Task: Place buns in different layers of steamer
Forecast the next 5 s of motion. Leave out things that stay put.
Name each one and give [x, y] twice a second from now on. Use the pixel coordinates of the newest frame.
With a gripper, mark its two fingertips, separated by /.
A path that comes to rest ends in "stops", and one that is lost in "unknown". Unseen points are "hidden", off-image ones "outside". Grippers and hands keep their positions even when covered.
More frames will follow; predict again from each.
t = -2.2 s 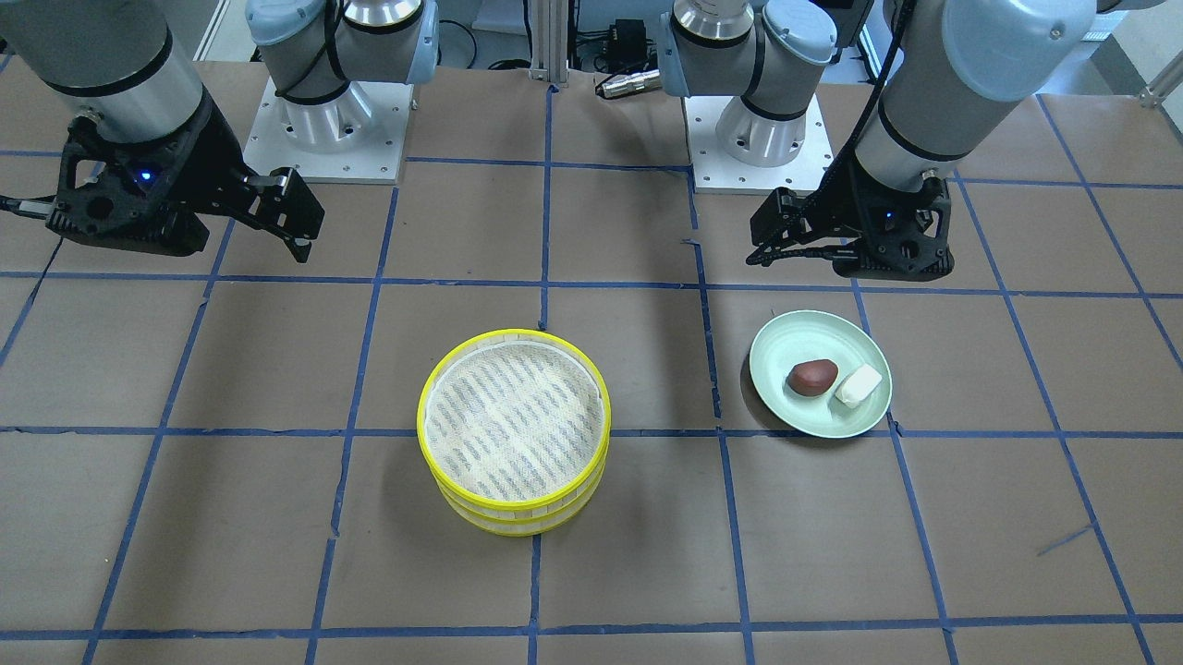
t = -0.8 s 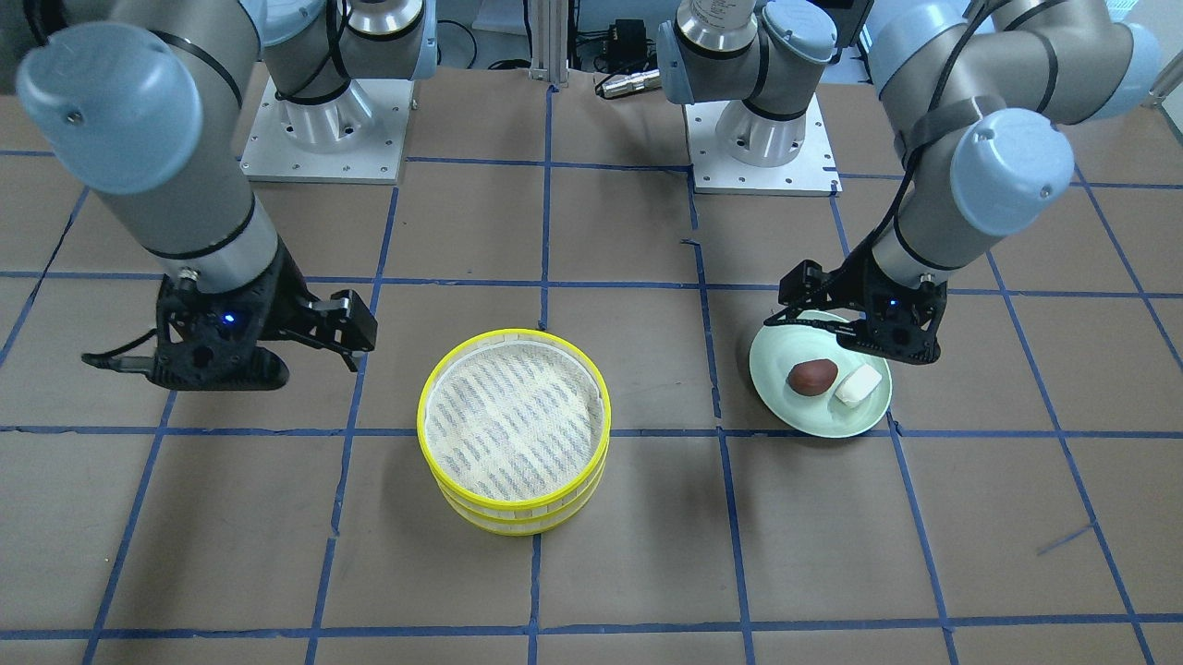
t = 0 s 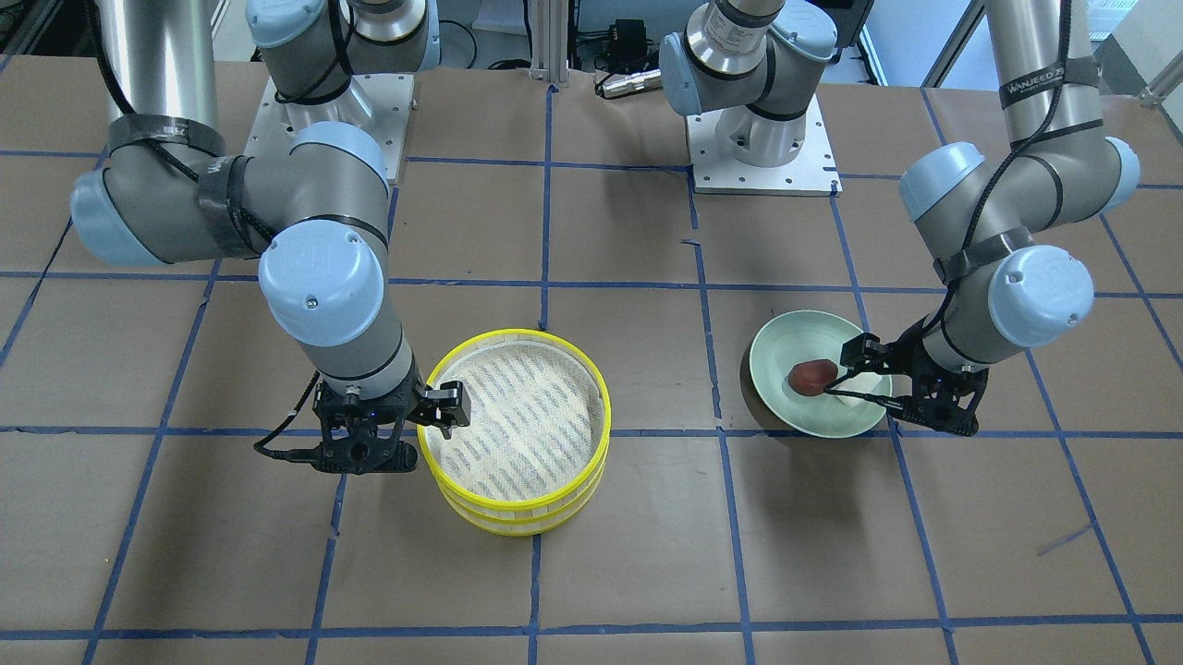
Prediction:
upper yellow steamer layer: [514, 423] [517, 426] [489, 428] [396, 425] [304, 422] [287, 421] [287, 421] [287, 421] [311, 427] [363, 441] [415, 454]
lower yellow steamer layer: [518, 445] [531, 458] [540, 467] stops
white bun: [858, 386] [858, 386] [860, 389] [866, 397] [873, 405] [779, 413] [667, 424] [588, 453] [549, 469] [557, 469] [565, 469]
robot's left gripper: [916, 388]/[851, 370] [905, 388]/[844, 371] [896, 388]/[841, 372] [875, 385]/[854, 379] [883, 393]/[879, 392] [772, 388]/[769, 387] [612, 427]/[608, 427] [576, 437]/[549, 436] [608, 433]/[534, 424] [745, 416]/[675, 404] [830, 366]/[764, 352]
robot's right gripper: [444, 429]/[371, 429] [438, 428]/[419, 428] [407, 396]/[399, 395] [244, 381]/[235, 382] [185, 413]/[176, 413] [184, 414]/[175, 414] [185, 413]/[176, 413] [186, 413]/[176, 413] [186, 412]/[177, 412] [213, 414]/[204, 413] [317, 421]/[309, 419]

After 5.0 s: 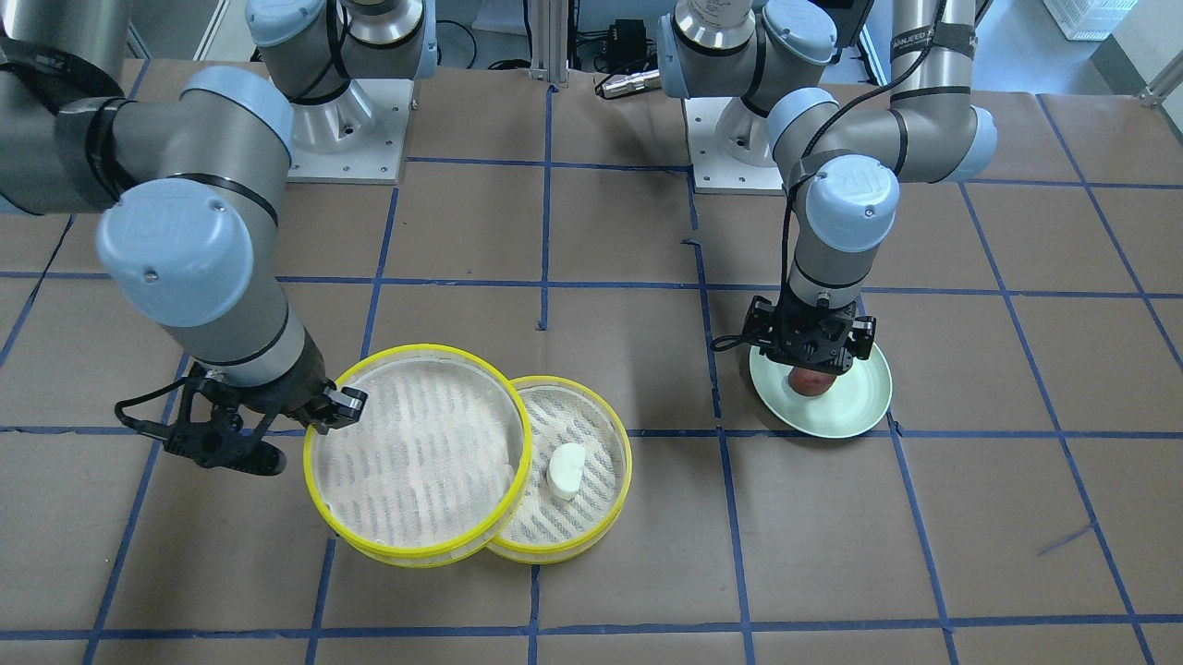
upper yellow steamer layer: [418, 454] [482, 458] [517, 454] [541, 450] [538, 444] stops
brown bun: [811, 377] [811, 377] [806, 379] [795, 381] [772, 382] [757, 381] [746, 378] [700, 385] [599, 418] [587, 470] [584, 480]
robot's left gripper: [831, 365]/[765, 351] [855, 356]/[792, 342] [840, 366]/[788, 352] [815, 366]/[804, 363] [783, 364]/[779, 363] [776, 367]/[771, 366] [784, 364]/[779, 363] [718, 356]/[713, 355] [596, 395]/[591, 394] [582, 408]/[547, 401] [628, 394]/[548, 377]
robot's right gripper: [322, 422]/[314, 420] [419, 423]/[411, 420] [450, 423]/[442, 420] [452, 422]/[444, 419] [448, 415]/[440, 413] [450, 412]/[436, 409] [458, 419]/[389, 402] [351, 333]/[259, 317] [322, 231]/[223, 221] [316, 254]/[218, 243] [316, 254]/[219, 244]

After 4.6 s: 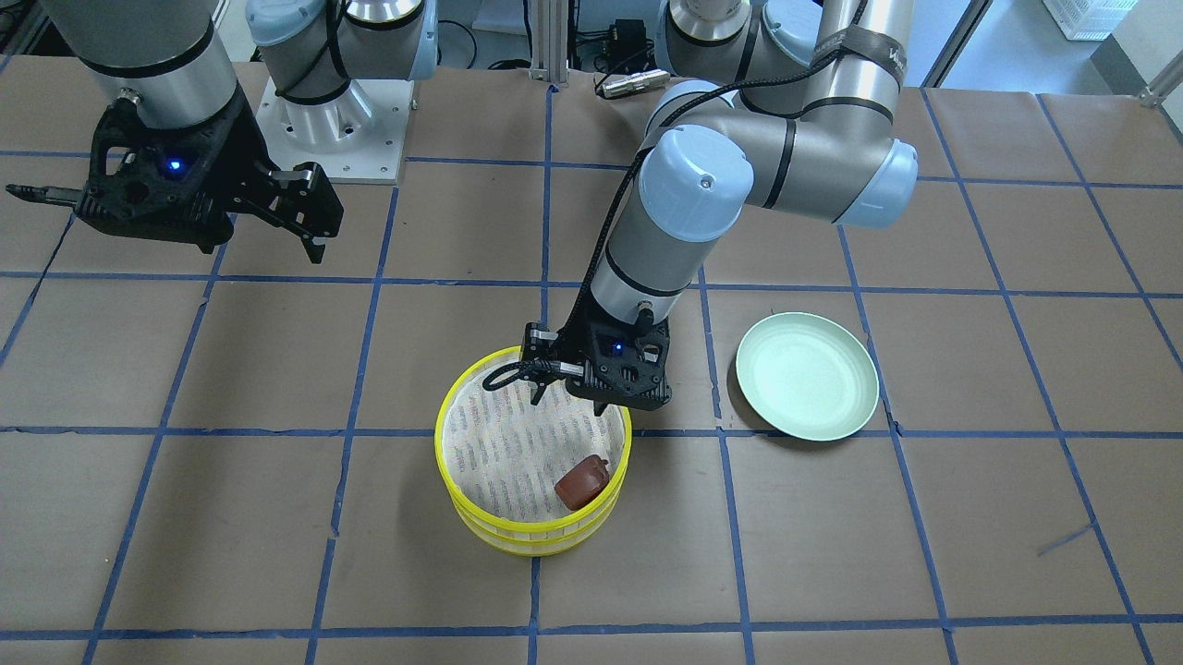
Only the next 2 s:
robot's left gripper: [588, 407]/[541, 398] [643, 386]/[562, 369] [744, 316]/[657, 306] [782, 264]/[696, 256] [810, 270]/[727, 259]

